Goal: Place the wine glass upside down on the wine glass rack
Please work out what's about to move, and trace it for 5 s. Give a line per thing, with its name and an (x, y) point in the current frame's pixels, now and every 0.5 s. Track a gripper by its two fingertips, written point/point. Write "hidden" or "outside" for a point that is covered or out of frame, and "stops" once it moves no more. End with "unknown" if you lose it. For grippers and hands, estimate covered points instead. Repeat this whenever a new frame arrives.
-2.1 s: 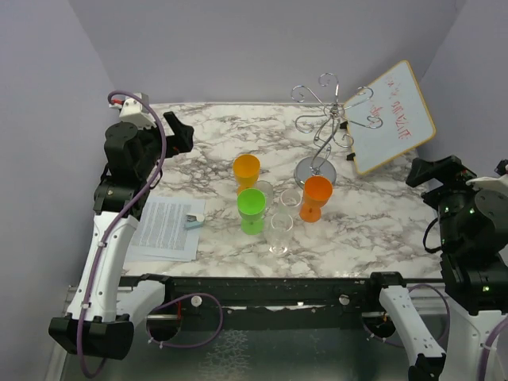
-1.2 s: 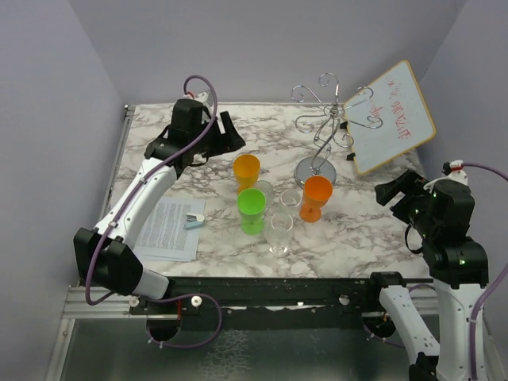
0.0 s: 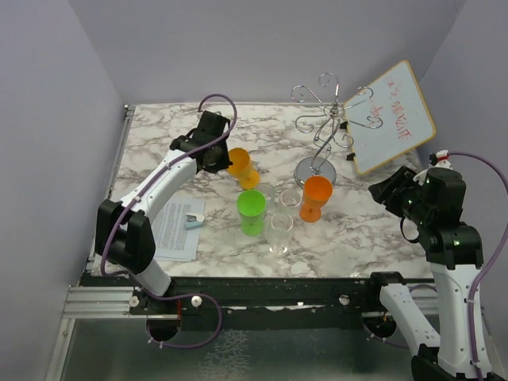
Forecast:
yellow wine glass: (242, 167) (239, 102) (262, 61) (325, 55) (364, 48) (366, 47) (369, 54) (369, 62) (365, 70) (356, 85) (322, 83)
robot's left gripper: (227, 166)/(227, 166) (211, 108)/(211, 108) (232, 48)/(232, 48) (310, 57)/(310, 57) (329, 54)/(329, 54) (334, 57)/(334, 57) (339, 65)/(339, 65) (340, 76)/(340, 76) (339, 76)/(339, 76) (303, 103)/(310, 101) (266, 63)/(280, 58)
robot's right gripper: (371, 187)/(383, 194) (380, 160)/(401, 175) (374, 105)/(381, 116) (381, 64)/(374, 78) (382, 53)/(370, 62) (387, 46)/(378, 50) (388, 43)/(384, 44) (388, 42)/(386, 42) (389, 44)/(388, 44) (373, 60)/(374, 60) (344, 52)/(345, 51)

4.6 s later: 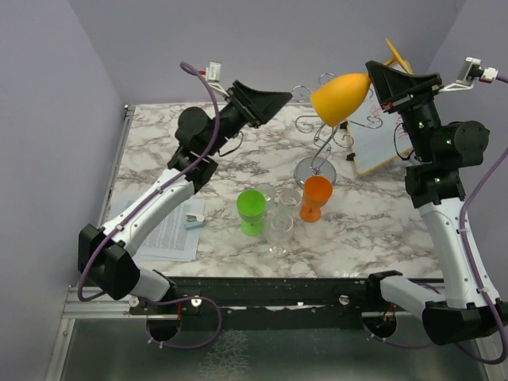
yellow wine glass: (353, 90) (314, 81) (279, 80) (258, 80) (255, 68) (257, 57) (283, 70) (306, 82) (313, 88) (326, 94) (328, 87)
robot's left gripper: (284, 97)/(292, 94) (260, 55)/(274, 49) (245, 53)/(252, 40) (249, 52)/(250, 50) (244, 38)/(244, 38) (248, 35)/(248, 35) (279, 46)/(279, 46) (303, 58)/(303, 58) (313, 65)/(313, 65) (327, 73)/(327, 73) (326, 62)/(326, 62)
robot's right gripper: (370, 62)/(371, 62) (324, 52)/(325, 52) (259, 67)/(260, 66) (251, 68)/(252, 66) (245, 84)/(261, 67) (287, 86)/(310, 72) (311, 80)/(334, 74) (324, 72)/(348, 74) (329, 72)/(350, 81) (335, 77)/(353, 86) (350, 75)/(366, 85)

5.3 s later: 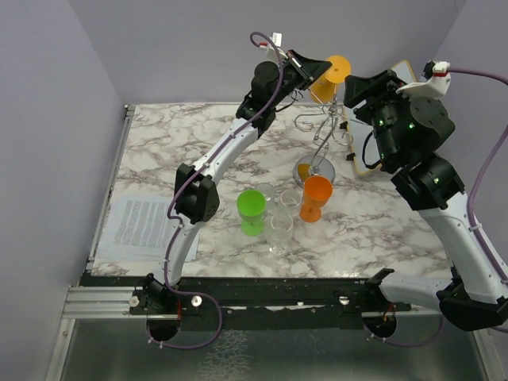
yellow wine glass: (328, 81) (325, 79) (319, 81) (316, 86) (312, 91) (310, 94) (313, 96) (316, 98) stops
orange wine glass: (315, 198) (315, 198) (315, 198) (315, 198) (315, 198) (315, 198) (316, 198) (316, 199) (317, 200) (315, 180) (314, 160)
robot's left gripper: (327, 61)/(327, 61) (322, 60)/(322, 60) (315, 59)/(315, 59) (312, 65)/(313, 63) (303, 63)/(308, 59) (266, 68)/(286, 58) (241, 125)/(266, 123) (249, 156)/(271, 152) (265, 165)/(287, 162) (271, 164)/(292, 159) (251, 149)/(269, 133)
robot's right gripper: (349, 77)/(365, 86) (349, 80)/(365, 88) (348, 82)/(365, 90) (346, 84)/(363, 92) (344, 86)/(361, 94) (343, 108)/(362, 117) (331, 169)/(351, 178) (324, 191)/(337, 198) (331, 196)/(334, 198) (343, 189)/(343, 189) (344, 163)/(344, 163)

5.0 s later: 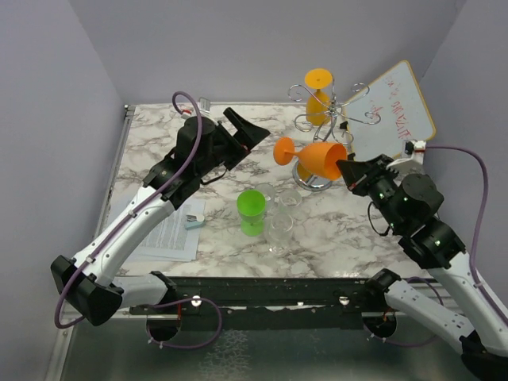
orange wine glass: (314, 158) (276, 145) (267, 141) (263, 138) (259, 133) (256, 124) (256, 123) (273, 126) (282, 125) (288, 124) (295, 123)
robot's left gripper: (251, 149)/(268, 132) (237, 154)/(252, 132) (248, 142)/(253, 126) (252, 124)/(252, 121) (248, 111)/(248, 111) (256, 96)/(257, 96) (266, 98)/(266, 98) (288, 108)/(288, 109) (297, 110)/(298, 110) (307, 112)/(307, 113) (310, 105)/(310, 105)
robot's right gripper: (339, 161)/(339, 161) (300, 143)/(300, 143) (289, 138)/(289, 138) (286, 141)/(286, 141) (293, 147)/(312, 137) (279, 116)/(298, 114) (295, 79)/(315, 88) (310, 73)/(332, 84) (314, 74)/(337, 85) (313, 76)/(336, 86) (312, 78)/(334, 88)

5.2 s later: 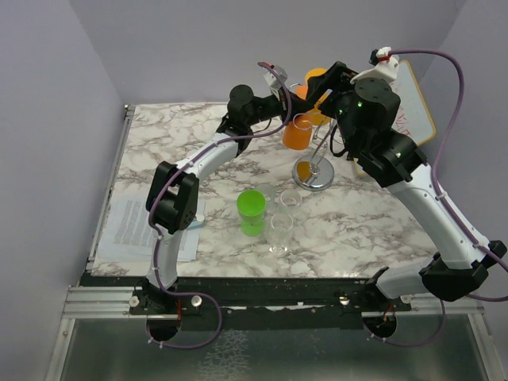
orange wine glass: (298, 122) (299, 123) (299, 124) (297, 123) (296, 123) (298, 122) (300, 121) (302, 121) (304, 119) (306, 117) (308, 108)
robot's left gripper: (311, 102)/(311, 102) (310, 101)/(310, 102) (308, 104)/(309, 104) (307, 106)/(307, 106) (307, 107)/(307, 107) (307, 105)/(307, 105) (298, 105)/(304, 114) (275, 106)/(286, 118) (255, 106)/(263, 102) (274, 83)/(278, 76) (281, 93)/(285, 84)
robot's right gripper: (312, 78)/(334, 88) (308, 80)/(330, 89) (308, 83)/(330, 90) (299, 97)/(315, 104) (299, 101)/(311, 112) (308, 95)/(312, 100) (307, 97)/(307, 97) (308, 95)/(308, 95) (310, 96)/(310, 96) (313, 93)/(313, 93) (314, 84)/(314, 84)

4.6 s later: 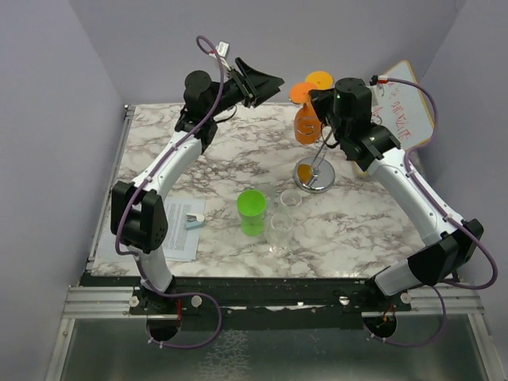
orange wine glass: (306, 117) (309, 107) (304, 106) (299, 106) (296, 111) (292, 116) stops
robot's left gripper: (277, 86)/(281, 78) (280, 92)/(284, 84) (270, 97)/(277, 89) (263, 98)/(272, 89) (255, 101)/(264, 93) (236, 112)/(254, 103) (238, 122)/(257, 119) (279, 172)/(295, 176) (281, 192)/(294, 193) (286, 199)/(289, 200) (288, 198)/(291, 199)
robot's right gripper: (314, 92)/(314, 92) (313, 84)/(313, 84) (304, 84)/(304, 84) (300, 84)/(300, 84) (297, 89)/(300, 95) (305, 93)/(314, 106) (338, 114)/(354, 126) (343, 160)/(360, 169) (342, 174)/(359, 183) (335, 184)/(349, 195) (324, 193)/(335, 211)

